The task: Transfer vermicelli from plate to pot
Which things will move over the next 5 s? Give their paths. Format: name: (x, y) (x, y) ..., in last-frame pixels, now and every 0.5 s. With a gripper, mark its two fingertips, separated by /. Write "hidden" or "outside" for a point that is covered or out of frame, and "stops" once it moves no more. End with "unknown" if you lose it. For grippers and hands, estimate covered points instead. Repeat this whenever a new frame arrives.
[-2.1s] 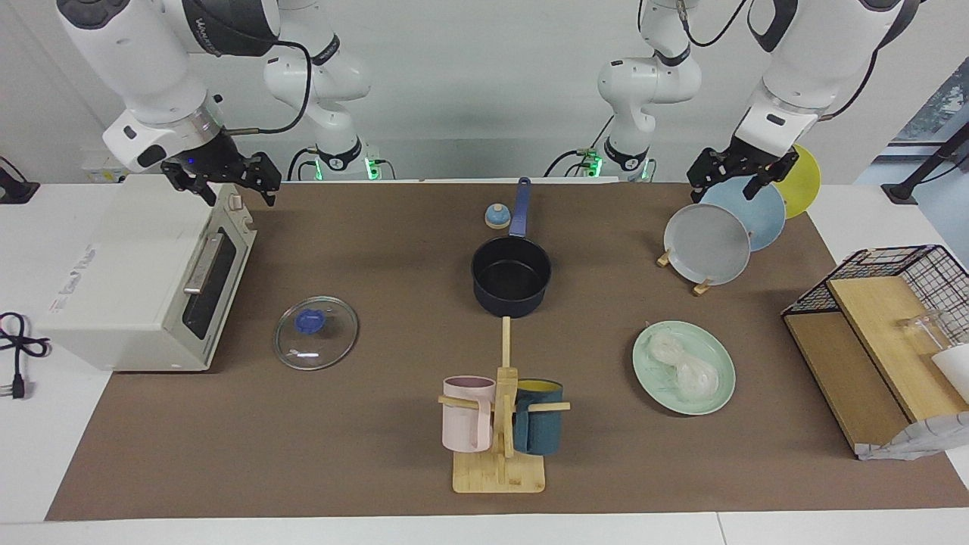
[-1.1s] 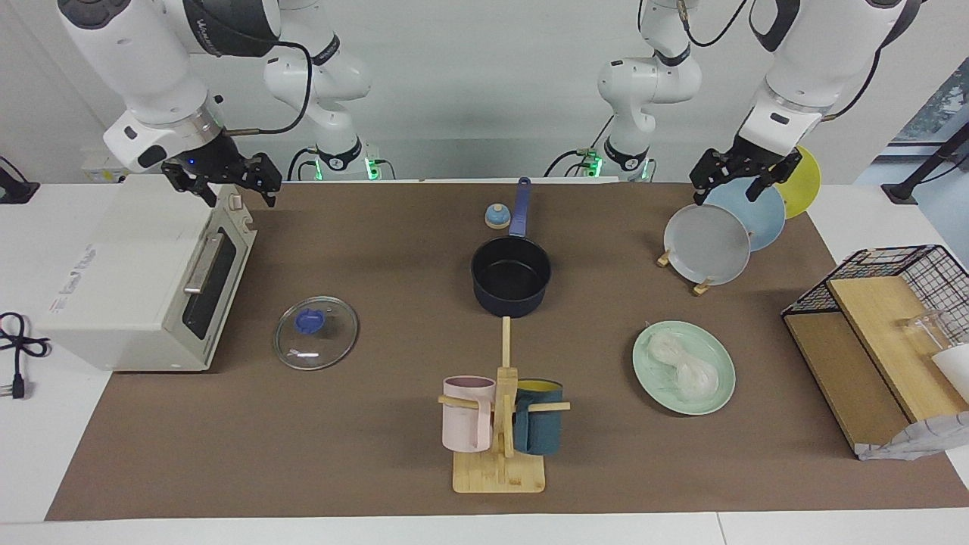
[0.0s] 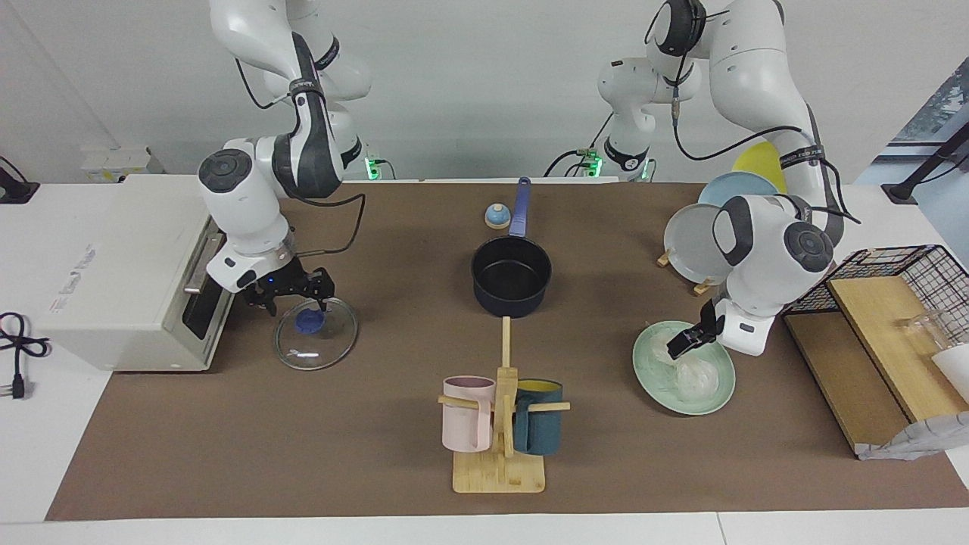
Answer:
glass pot lid with blue knob: (316, 332) (316, 332) (316, 332) (320, 331) (325, 326) (331, 314) (339, 297) (349, 281) (385, 269) (427, 253) (459, 248)
white vermicelli bundle: (683, 365) (683, 365) (683, 365) (687, 364) (685, 346) (640, 298) (521, 243) (513, 253) (512, 267) (511, 279) (513, 279)
robot's left gripper: (676, 360)/(708, 342) (676, 369)/(706, 349) (677, 374)/(704, 356) (687, 372)/(697, 366) (689, 342)/(697, 337) (609, 250)/(619, 246) (518, 241)/(528, 238) (510, 254)/(519, 252) (508, 275)/(517, 272) (515, 265)/(544, 257) (619, 226)/(661, 220)
robot's right gripper: (279, 316)/(324, 311) (287, 327)/(330, 319) (288, 329)/(328, 320) (300, 329)/(329, 322) (305, 322)/(336, 314) (315, 307)/(347, 297) (317, 296)/(349, 285) (329, 277)/(362, 267) (373, 259)/(407, 253) (404, 245)/(437, 241) (435, 240)/(468, 238)

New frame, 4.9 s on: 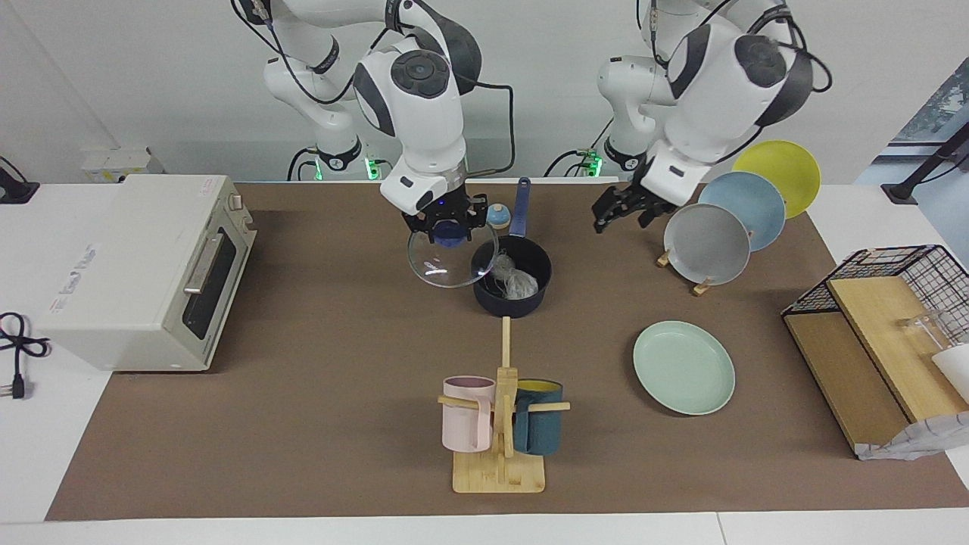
glass pot lid with blue knob: (453, 248) (480, 249) (505, 264) (512, 266) stops
robot's left gripper: (587, 236)/(627, 229) (682, 217)/(727, 212) (690, 218)/(736, 214) (704, 218)/(752, 212) (702, 225)/(750, 220) (703, 226)/(751, 220) (702, 225)/(750, 220) (703, 223)/(751, 217) stops
robot's right gripper: (425, 242)/(458, 239) (465, 241)/(497, 240) (490, 252)/(519, 253) (498, 259)/(526, 260) (499, 258)/(528, 260) (499, 258)/(528, 260) (498, 258)/(529, 261) (489, 259)/(532, 262) (414, 253)/(463, 256) (298, 211)/(354, 211) (244, 202)/(301, 203)

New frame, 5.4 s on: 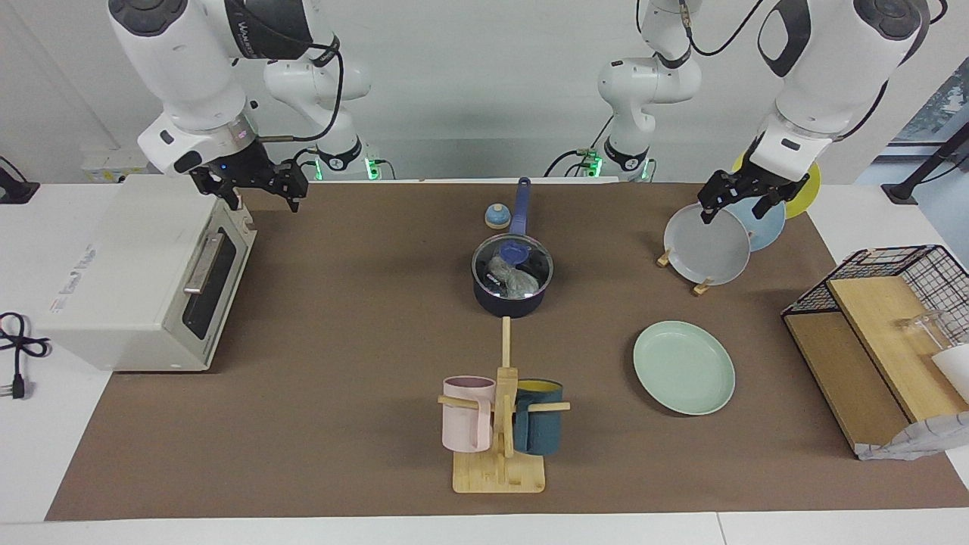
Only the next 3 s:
robot's right gripper: (234, 207)/(289, 209) (213, 212)/(267, 212) (204, 214)/(256, 216) stops

